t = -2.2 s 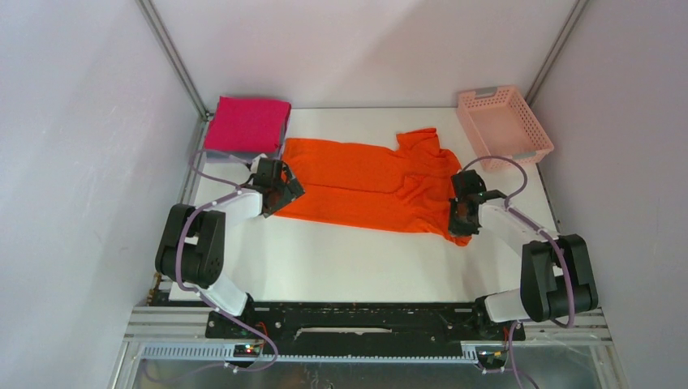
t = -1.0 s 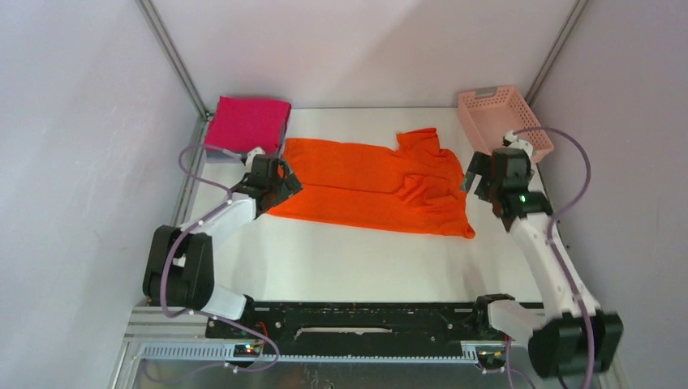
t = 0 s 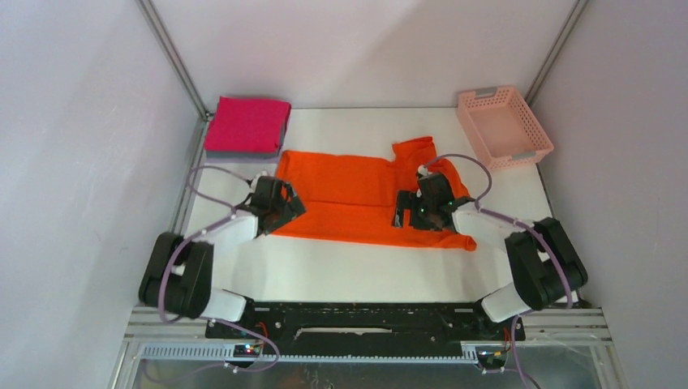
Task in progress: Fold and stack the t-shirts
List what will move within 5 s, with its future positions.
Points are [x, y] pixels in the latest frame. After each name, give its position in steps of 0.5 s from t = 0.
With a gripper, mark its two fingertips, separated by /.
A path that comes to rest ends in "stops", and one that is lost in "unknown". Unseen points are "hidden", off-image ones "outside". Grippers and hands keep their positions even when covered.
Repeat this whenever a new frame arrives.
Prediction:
orange t-shirt: [374, 200] [380, 225] [380, 233] stops
robot's left gripper: [279, 224]/[303, 210] [290, 261]/[311, 246] [282, 273]/[305, 257] [263, 213]/[288, 196] [264, 193]/[285, 177] [275, 192]/[287, 184] [283, 191]/[283, 191] stops
robot's right gripper: [394, 224]/[420, 226] [405, 254]/[433, 255] [410, 260]/[438, 262] [422, 210]/[447, 219] [421, 204]/[444, 213] [421, 204]/[444, 214] [422, 204]/[446, 212] [422, 172]/[447, 180] [405, 161]/[424, 164] [408, 168]/[422, 170] [412, 165]/[412, 165]

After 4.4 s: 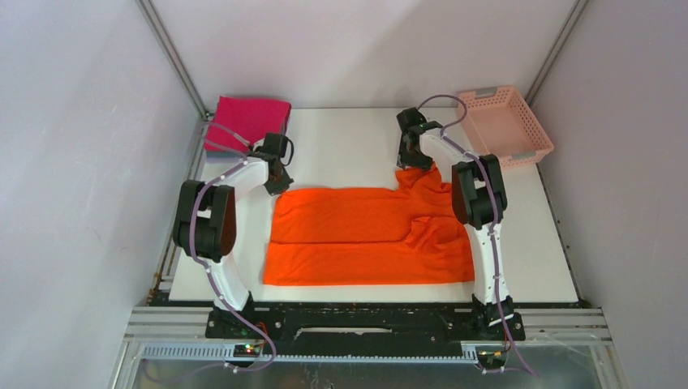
orange t-shirt: [380, 234] [380, 234] [380, 234] [376, 240] [374, 250] [369, 250] [368, 250] [364, 241] [359, 226] [354, 214] [351, 204]
robot's left gripper: [282, 191]/[282, 191] [282, 191]/[282, 191] [282, 187]/[282, 187] [281, 199]/[281, 199] [274, 222]/[274, 222] [249, 245]/[273, 228] [275, 229]/[299, 215] [295, 238]/[319, 228] [303, 246]/[326, 237] [326, 258]/[349, 251] [346, 257]/[373, 254]
robot's right gripper: [408, 168]/[423, 170] [412, 165]/[412, 165] [422, 169]/[422, 169] [434, 197]/[434, 197] [440, 239]/[440, 239] [430, 261]/[452, 264] [419, 241]/[449, 247] [426, 234]/[451, 249] [408, 179]/[430, 193] [369, 131]/[386, 145] [356, 127]/[375, 138]

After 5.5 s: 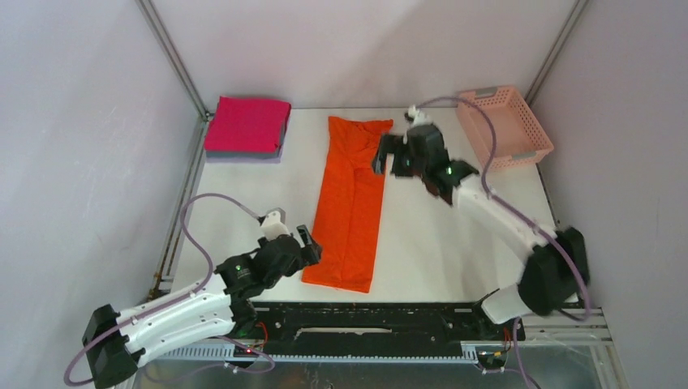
orange t-shirt: [351, 204] [351, 204] [351, 205] [350, 218] [350, 210] [350, 195] [350, 187] stops
robot's left gripper: [295, 254]/[320, 247] [305, 271]/[314, 269] [312, 273]/[312, 273] [320, 293]/[320, 293] [326, 277]/[326, 277] [327, 221]/[327, 221] [325, 194]/[325, 194] [327, 187]/[328, 186] [299, 170]/[324, 159] [293, 216]/[318, 206] [309, 229]/[324, 223]
robot's right gripper: [372, 164]/[400, 165] [362, 275]/[382, 268] [358, 293]/[367, 288] [376, 306]/[376, 306] [377, 280]/[377, 280] [370, 228]/[370, 228] [374, 200]/[375, 200] [376, 193]/[376, 193] [372, 171]/[392, 172] [360, 207]/[386, 203] [373, 231]/[395, 231]

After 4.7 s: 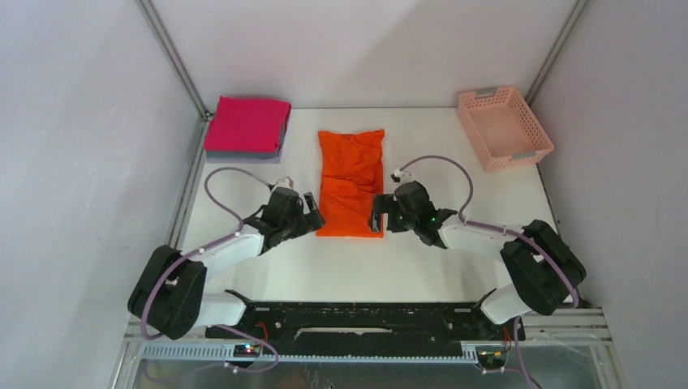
orange t-shirt: [350, 184] [350, 184] [351, 184] [352, 186] [356, 211] [359, 222] [359, 208] [360, 201] [360, 193] stops
robot's left gripper: [298, 229]/[323, 220] [313, 229]/[323, 225] [318, 231]/[322, 230] [321, 230]/[321, 230] [326, 262]/[326, 262] [328, 269]/[328, 269] [320, 215]/[320, 215] [325, 170]/[325, 170] [332, 159]/[332, 159] [315, 153]/[339, 145] [347, 160]/[366, 154]
robot's right gripper: [369, 222]/[396, 220] [374, 231]/[392, 231] [373, 231]/[388, 232] [377, 234]/[377, 234] [379, 268]/[379, 268] [389, 271]/[389, 271] [394, 217]/[394, 217] [396, 181]/[396, 181] [396, 171]/[396, 171] [390, 158]/[413, 163] [379, 166]/[397, 172]

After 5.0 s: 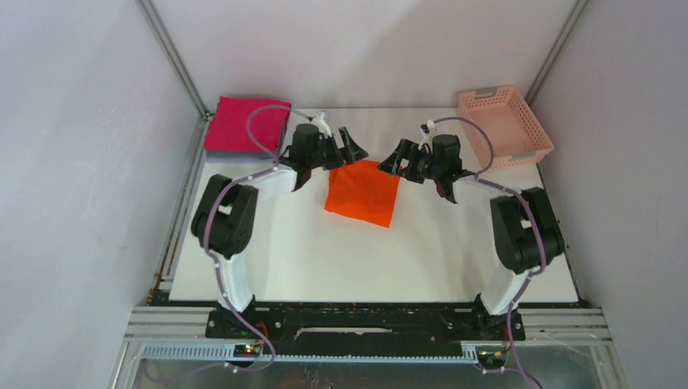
orange t-shirt: [362, 193] [360, 188] [360, 188] [360, 188] [364, 188] [346, 178] [313, 149] [287, 124] [273, 121] [260, 120] [253, 120]
robot's left gripper: [346, 159]/[366, 153] [341, 167]/[360, 158] [320, 152]/[344, 145] [321, 181]/[344, 175] [343, 183]/[350, 183] [335, 171]/[335, 171] [310, 137]/[310, 137] [283, 98]/[283, 98] [263, 94]/[263, 94] [240, 104]/[240, 104] [230, 111]/[230, 111]
robot's right gripper: [379, 167]/[397, 172] [374, 161]/[389, 170] [390, 158]/[412, 160] [423, 201]/[450, 205] [430, 205]/[457, 211] [435, 205]/[463, 212] [436, 205]/[464, 212] [437, 206]/[465, 213] [440, 204]/[468, 213] stops

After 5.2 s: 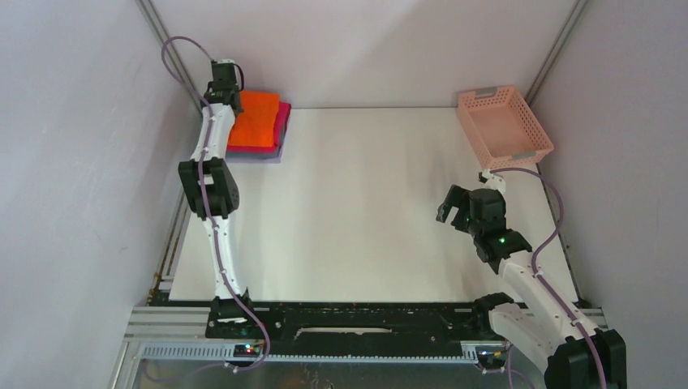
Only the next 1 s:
robot's left gripper: [226, 111]/[227, 111] [211, 109]/[238, 104] [234, 124]/[265, 113]

